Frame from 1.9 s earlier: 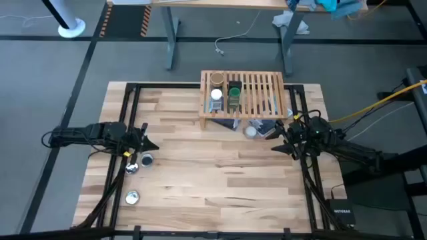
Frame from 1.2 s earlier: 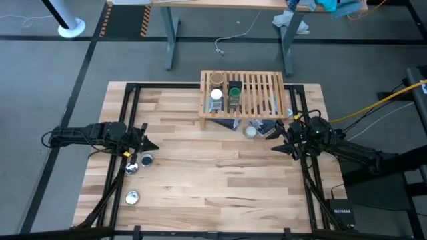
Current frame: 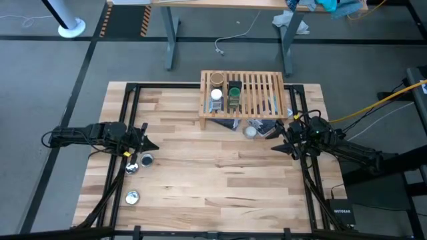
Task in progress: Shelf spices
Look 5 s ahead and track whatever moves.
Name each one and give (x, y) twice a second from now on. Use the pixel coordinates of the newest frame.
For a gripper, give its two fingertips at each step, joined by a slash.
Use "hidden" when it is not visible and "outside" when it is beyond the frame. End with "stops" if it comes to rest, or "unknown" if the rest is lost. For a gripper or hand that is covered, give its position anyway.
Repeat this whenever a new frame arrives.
robot's left gripper: (159, 148)/(159, 148) (159, 148)/(159, 148) (160, 146)/(160, 146) (156, 132)/(156, 132) (158, 131)/(158, 131) (160, 133)/(160, 133) stops
robot's right gripper: (270, 148)/(265, 138) (271, 135)/(267, 128) (275, 124)/(272, 116) (263, 118)/(262, 110) (237, 113)/(238, 103) (233, 109)/(236, 99) (238, 107)/(241, 97) (237, 101)/(242, 92) (231, 102)/(236, 92) stops

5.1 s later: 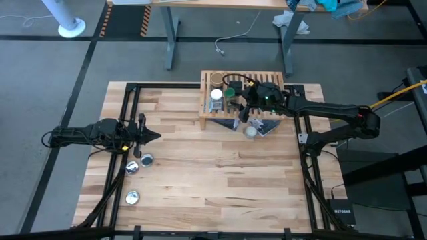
green-lidded spice jar: (231, 98) (225, 98) (223, 97) (223, 96) (228, 102) (241, 117) (254, 130) (258, 139) (252, 147) (242, 150) (232, 154)
white-capped spice bottle: (216, 100) (212, 101) (199, 104) (167, 113) (156, 110) stops
robot's right gripper: (230, 104)/(234, 94) (227, 105)/(231, 97) (227, 105)/(230, 97) (226, 106)/(230, 98) (227, 108)/(230, 99) (244, 130)/(246, 120) (258, 139)/(262, 130) (258, 148)/(260, 140) (251, 155)/(251, 147) (240, 157)/(240, 149) (234, 160)/(235, 151)

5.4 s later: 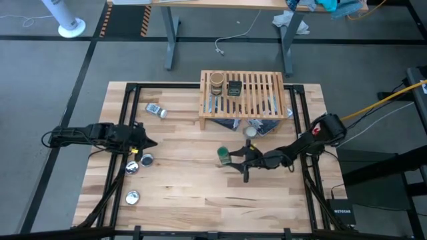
green-lidded spice jar: (224, 156) (208, 157) (199, 155) (199, 151) (200, 151) (199, 153) stops
robot's right gripper: (225, 163)/(226, 155) (209, 162)/(211, 154) (200, 161)/(202, 154) (200, 157)/(204, 148) (201, 157)/(205, 148) (199, 160)/(202, 151) (199, 161)/(202, 152) (201, 164)/(205, 149) (210, 161)/(213, 146) (217, 158)/(219, 142) (218, 160)/(219, 143)

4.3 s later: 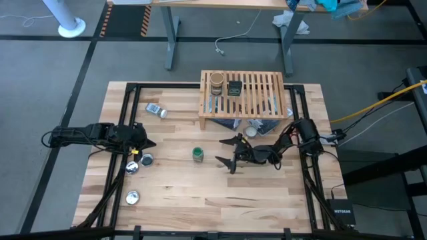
robot's left gripper: (156, 145)/(156, 145) (156, 145)/(156, 145) (156, 145)/(156, 145) (156, 145)/(156, 145) (162, 136)/(162, 136) (159, 121)/(159, 121) (158, 117)/(158, 117) (156, 120)/(156, 120) (152, 110)/(156, 114) (151, 108)/(156, 112) (149, 103)/(155, 106)

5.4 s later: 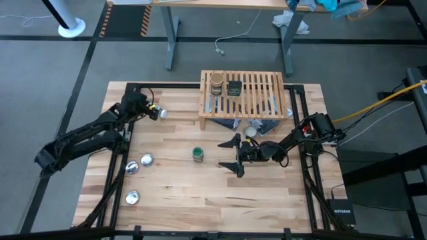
white-capped spice bottle: (156, 110) (157, 111) (159, 119) (161, 139) (162, 159) (162, 168) stops
robot's left gripper: (150, 102)/(155, 105) (153, 104)/(159, 107) (159, 113)/(164, 116) (167, 132)/(170, 135) (168, 152)/(171, 155) (175, 156)/(176, 160) (180, 150)/(181, 154) (164, 145)/(164, 145) (148, 156)/(148, 156) (151, 167)/(151, 167) (154, 171)/(154, 171)
robot's right gripper: (218, 163)/(218, 146) (218, 163)/(218, 146) (218, 163)/(218, 146) (218, 163)/(218, 147) (218, 163)/(218, 147) (218, 163)/(218, 146) (219, 164)/(217, 148) (217, 175)/(213, 157) (207, 179)/(205, 161) (203, 181)/(204, 163) (204, 187)/(205, 168)

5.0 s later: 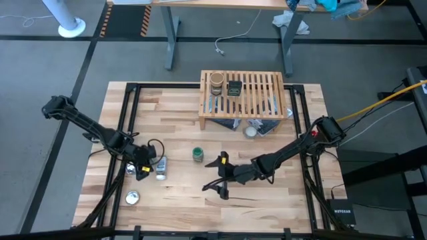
white-capped spice bottle: (161, 168) (161, 168) (161, 168) (161, 168) (162, 168) (162, 168) (163, 170) (165, 177) (167, 183) stops
robot's left gripper: (153, 171)/(153, 171) (153, 171)/(153, 171) (153, 171)/(154, 171) (154, 172)/(154, 172) (157, 171)/(157, 171) (156, 154)/(156, 154) (162, 158)/(162, 158) (160, 170)/(160, 170) (160, 171)/(160, 171) (163, 165)/(163, 165) (166, 168)/(166, 168)
robot's right gripper: (204, 186)/(205, 167) (204, 191)/(204, 172) (207, 198)/(204, 179) (208, 200)/(205, 182) (205, 192)/(205, 182) (204, 188)/(205, 186) (205, 188)/(205, 187) (206, 192)/(206, 192) (193, 207)/(193, 207) (179, 203)/(179, 203) (176, 197)/(176, 197)

